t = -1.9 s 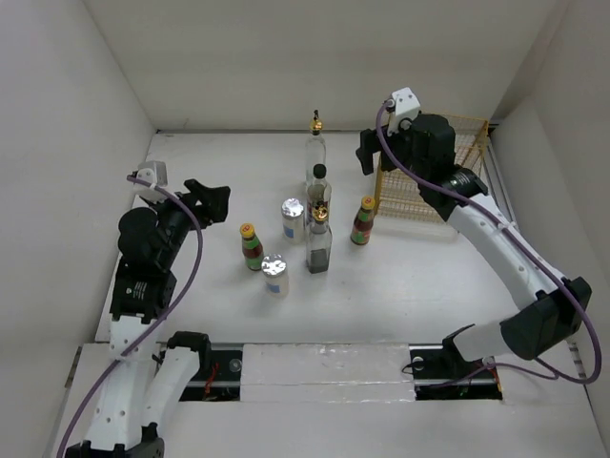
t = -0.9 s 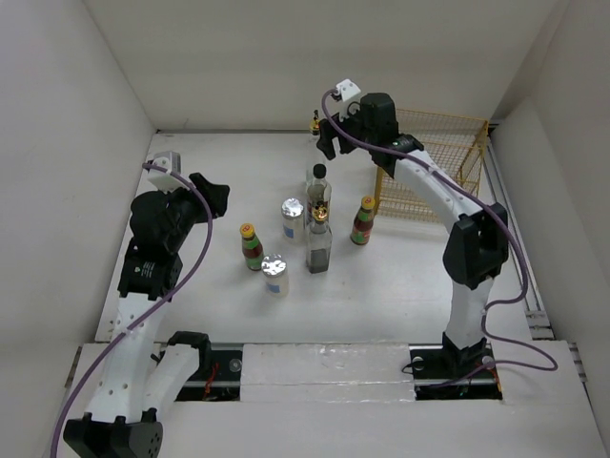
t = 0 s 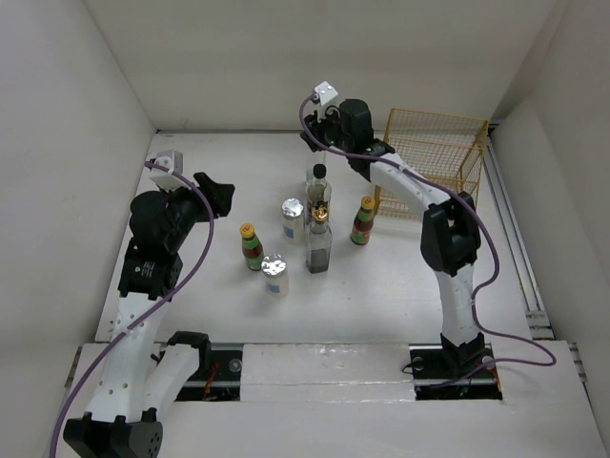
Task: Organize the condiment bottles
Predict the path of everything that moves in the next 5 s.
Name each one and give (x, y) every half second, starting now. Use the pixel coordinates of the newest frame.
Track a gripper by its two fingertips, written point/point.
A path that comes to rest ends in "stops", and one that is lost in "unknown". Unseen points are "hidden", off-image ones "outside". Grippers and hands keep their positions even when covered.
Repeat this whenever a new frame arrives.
clear glass bottle with gold spout: (315, 156) (315, 147) (398, 106) (436, 95) (426, 102) (422, 93) (413, 119) (407, 138) stops
robot's left gripper: (210, 186)/(232, 184) (211, 186)/(233, 185) (211, 186)/(233, 185) (211, 186)/(234, 186) (210, 186)/(233, 185) (210, 186)/(233, 185) (208, 186)/(232, 185) (208, 186)/(233, 185) (204, 186)/(232, 183) (214, 184)/(217, 184) (202, 186)/(228, 182)
robot's right gripper: (300, 135)/(310, 128) (300, 115)/(310, 109) (369, 35)/(383, 30) (441, 26)/(457, 24) (420, 46)/(433, 43) (415, 36)/(427, 32) (402, 71)/(413, 67) (395, 105)/(407, 101) (395, 86)/(424, 78) (377, 132)/(379, 130) (334, 230)/(354, 201)

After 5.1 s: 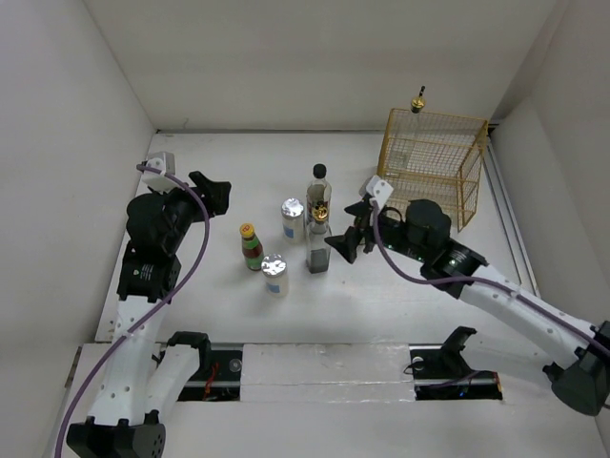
gold-spout bottle with dark liquid: (318, 243) (318, 243) (318, 243) (323, 244) (390, 148) (446, 124) (455, 98) (449, 99) (435, 121) (425, 141) (425, 142)
robot's right gripper: (325, 236)/(344, 209) (302, 231)/(322, 206) (301, 216)/(310, 206) (304, 212)/(313, 203) (383, 93)/(399, 86) (447, 60)/(462, 58) (455, 45)/(469, 41) (443, 50)/(455, 44) (431, 77)/(441, 72) (423, 108)/(432, 105) (422, 108)/(437, 104)

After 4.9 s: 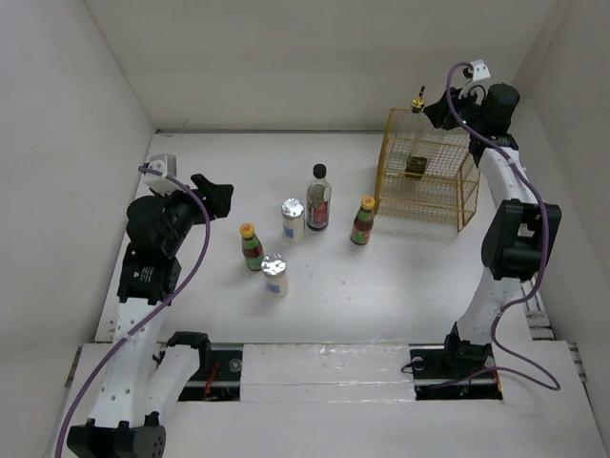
black-capped bottle with red label: (318, 200) (318, 200) (318, 200) (318, 200) (318, 200) (334, 164) (440, 116) (470, 106) (479, 103) (473, 114) (453, 146)
robot's right gripper: (424, 109)/(434, 106) (441, 81)/(462, 76) (372, 125)/(390, 115) (313, 175)/(333, 154) (304, 179)/(313, 170) (311, 156)/(320, 148) (431, 66)/(447, 62) (484, 60)/(499, 60) (490, 58)/(505, 59) (481, 73)/(494, 74) (457, 114)/(469, 115)

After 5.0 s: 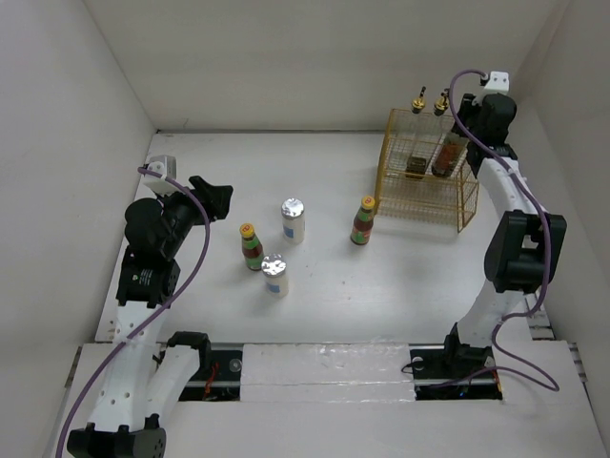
yellow-capped sauce bottle: (362, 222) (362, 222) (362, 222) (362, 222) (358, 225) (399, 171) (422, 148) (417, 153) (405, 173) stops
robot's left gripper: (206, 188)/(230, 186) (205, 188)/(230, 185) (212, 187)/(224, 186) (211, 187)/(227, 186) (212, 187)/(227, 186) (212, 187)/(227, 186) (212, 187)/(227, 186) (212, 187)/(227, 186) (211, 187)/(228, 186) (212, 187)/(221, 185) (189, 192)/(210, 184)
robot's right gripper: (457, 114)/(469, 115) (464, 91)/(491, 94) (378, 155)/(404, 150) (357, 201)/(378, 194) (353, 205)/(364, 200) (398, 113)/(412, 111) (423, 112)/(436, 111) (419, 109)/(432, 107) (399, 146)/(410, 145) (375, 137)/(376, 137) (252, 244)/(265, 215)

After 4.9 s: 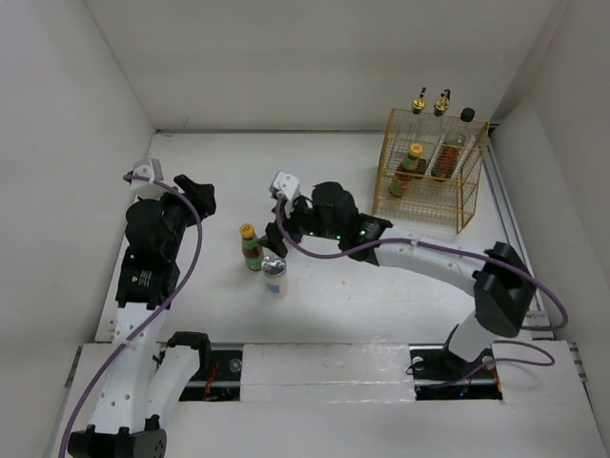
yellow-capped sauce bottle: (252, 248) (251, 246) (265, 217) (399, 167) (446, 154) (444, 150) (431, 170) (429, 176) stops
robot's left gripper: (190, 192)/(211, 184) (191, 192)/(213, 185) (194, 192)/(215, 186) (197, 190)/(218, 184) (199, 189)/(220, 184) stops
robot's right gripper: (257, 239)/(272, 210) (239, 239)/(245, 228) (255, 207)/(264, 194) (416, 117)/(434, 114) (450, 132)/(466, 132) (443, 125)/(459, 125) (429, 148)/(444, 148) (424, 151)/(449, 153) (360, 145)/(376, 139) (290, 220)/(312, 200) (279, 214)/(294, 201)

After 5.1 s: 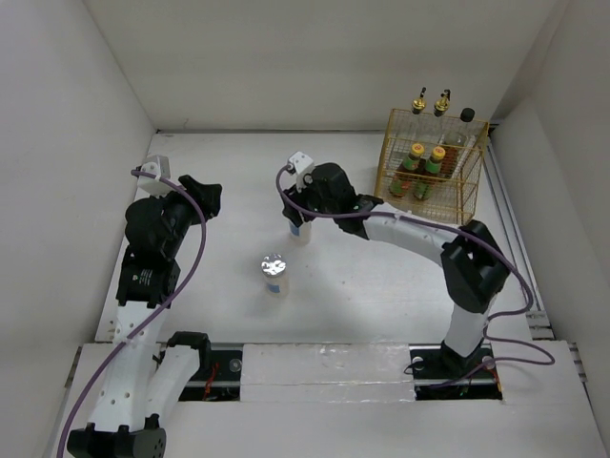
white shaker with silver lid: (299, 220) (389, 148) (405, 175) (404, 184) stops
white shaker with silver lid: (274, 275) (274, 275) (274, 275) (274, 275) (274, 275) (274, 275) (275, 275) (275, 274) (309, 221) (412, 185) (451, 177)
robot's left gripper: (203, 187)/(218, 184) (203, 187)/(218, 184) (203, 187)/(218, 184) (203, 187)/(219, 184) (200, 188)/(223, 183) (199, 189)/(225, 183) (199, 189)/(225, 183) (198, 189)/(224, 183) (200, 189)/(226, 184) (201, 189)/(232, 184) (201, 189)/(236, 184)
robot's right gripper: (283, 211)/(298, 198) (378, 133)/(401, 125) (398, 152)/(420, 147) (395, 170)/(416, 167) (392, 177)/(415, 175) (375, 169)/(382, 166) (288, 280)/(303, 249) (263, 282)/(279, 254) (286, 234)/(302, 216) (435, 141)/(462, 142) (450, 153)/(475, 157)

